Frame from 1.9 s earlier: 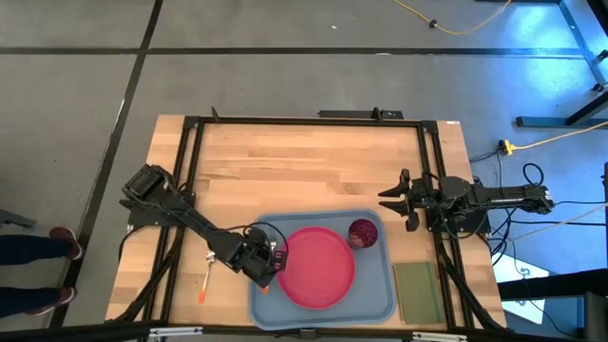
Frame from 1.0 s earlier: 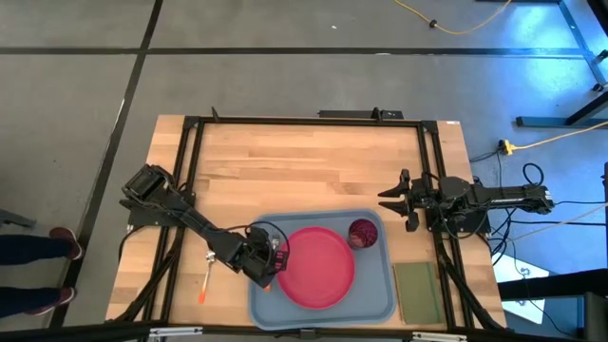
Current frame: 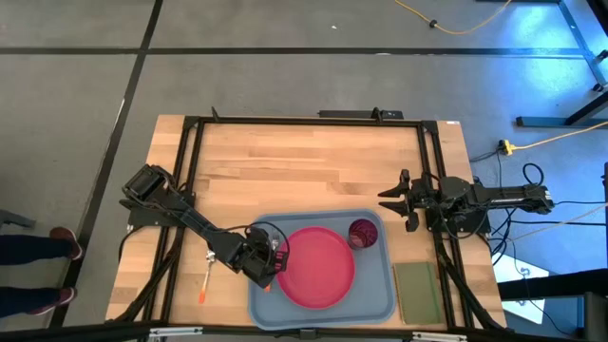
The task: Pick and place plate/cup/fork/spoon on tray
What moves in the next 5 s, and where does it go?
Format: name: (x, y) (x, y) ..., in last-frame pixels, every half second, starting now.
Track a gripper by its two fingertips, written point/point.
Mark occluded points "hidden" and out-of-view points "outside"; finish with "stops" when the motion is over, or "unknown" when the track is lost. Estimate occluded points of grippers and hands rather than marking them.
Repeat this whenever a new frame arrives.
orange-handled spoon: (206, 276) (206, 276) (206, 276) (206, 276) (206, 276) hidden hidden hidden hidden hidden (262, 258)
robot's left gripper: (275, 260)/(276, 260) (274, 259)/(277, 259) (270, 258)/(274, 258) (241, 260)/(245, 261) (210, 272)/(214, 272) (206, 273)/(210, 273) (207, 273)/(212, 273) (211, 271)/(211, 271) (216, 270)/(216, 270) (238, 264)/(238, 264) (261, 253)/(261, 253)

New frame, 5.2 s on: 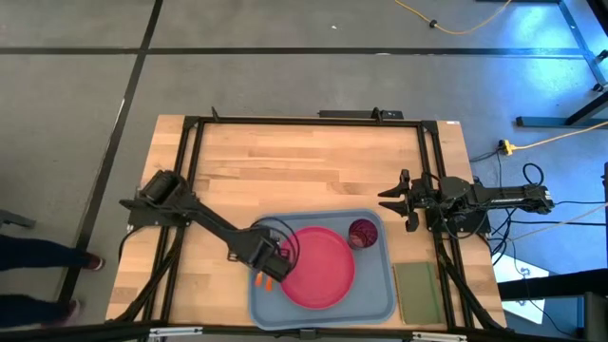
robot's left gripper: (265, 258)/(265, 258) (268, 260)/(268, 260) (268, 260)/(269, 260) (269, 261)/(269, 261) (268, 262)/(268, 262) (267, 262)/(267, 262) (263, 261)/(265, 260) (263, 261)/(268, 260) (263, 259)/(267, 258) (263, 240)/(266, 243) (260, 228)/(262, 232)

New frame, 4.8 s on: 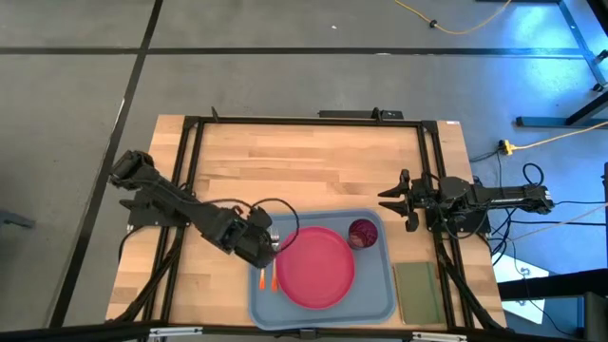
robot's left gripper: (264, 235)/(267, 238) (256, 215)/(258, 220) (253, 235)/(252, 240) (250, 227)/(248, 231) (250, 224)/(247, 228) (249, 220)/(247, 224) (247, 222)/(245, 226) (247, 222)/(245, 226) (247, 224)/(245, 227) (239, 222)/(237, 226) (235, 216)/(232, 220)
robot's right gripper: (379, 203)/(378, 196) (379, 203)/(378, 195) (384, 218)/(380, 212) (382, 213)/(379, 207) (382, 213)/(379, 207) (402, 211)/(398, 203) (394, 209)/(390, 202) (386, 203)/(384, 196) stops

